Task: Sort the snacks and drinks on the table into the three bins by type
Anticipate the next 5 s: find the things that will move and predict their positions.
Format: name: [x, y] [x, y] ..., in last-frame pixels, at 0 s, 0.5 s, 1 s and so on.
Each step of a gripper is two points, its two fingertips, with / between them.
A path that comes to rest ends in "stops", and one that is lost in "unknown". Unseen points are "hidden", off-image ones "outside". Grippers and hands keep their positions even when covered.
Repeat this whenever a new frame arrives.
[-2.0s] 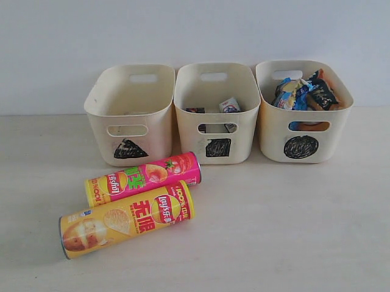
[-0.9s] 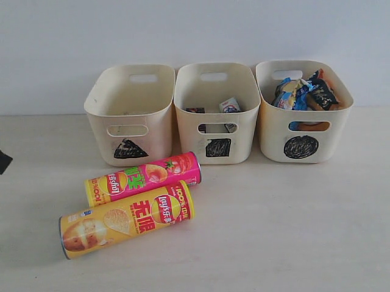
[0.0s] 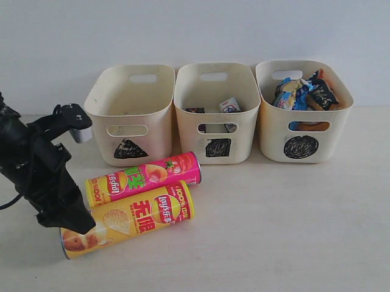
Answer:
yellow Lay's chip can: [127, 220] [128, 221] [128, 226] [129, 230] [131, 199] [133, 133] [135, 67] [131, 45] [130, 54] [134, 83] [140, 116]
pink Lay's chip can: [143, 180] [144, 181] [145, 184] [147, 191] [148, 196] stops
robot's left gripper: [76, 196]/[91, 229] [76, 220]/[89, 252] [81, 233]/[91, 259] [81, 229]/[85, 258] [80, 225]/[86, 254] [87, 215]/[90, 246] [86, 88]/[106, 110] [95, 62]/[123, 69] [103, 89]/[130, 92] [102, 91]/[131, 94] [115, 65]/[123, 67]

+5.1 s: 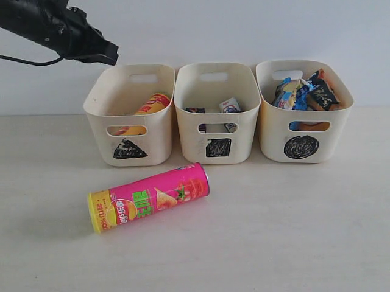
pink Lay's chip can: [148, 197] [148, 197] [148, 197] [148, 197] [147, 190] [146, 173] [142, 149] [131, 94] [120, 40] [124, 38] [128, 52]
robot's left gripper: [116, 59]/[118, 60] [112, 112]/[113, 113] [129, 146]/[129, 148] [130, 166]/[135, 181] [132, 183]/[149, 218] [138, 192]/[150, 218] [131, 140]/[146, 166] [111, 98]/[139, 114] [106, 34]/[139, 44] [111, 44]/[141, 52] [118, 63]/[145, 72]

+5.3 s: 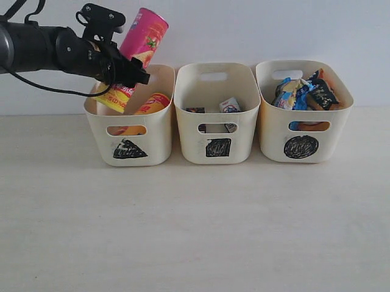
pink Lay's chip can: [131, 61] [127, 82] [126, 109] stops
robot's left gripper: [117, 67]/[144, 76] [111, 70]/[145, 83] [111, 59]/[137, 68] [105, 61]/[107, 62] [66, 80]/[69, 81] [16, 93]/[19, 93] outside outside outside outside outside

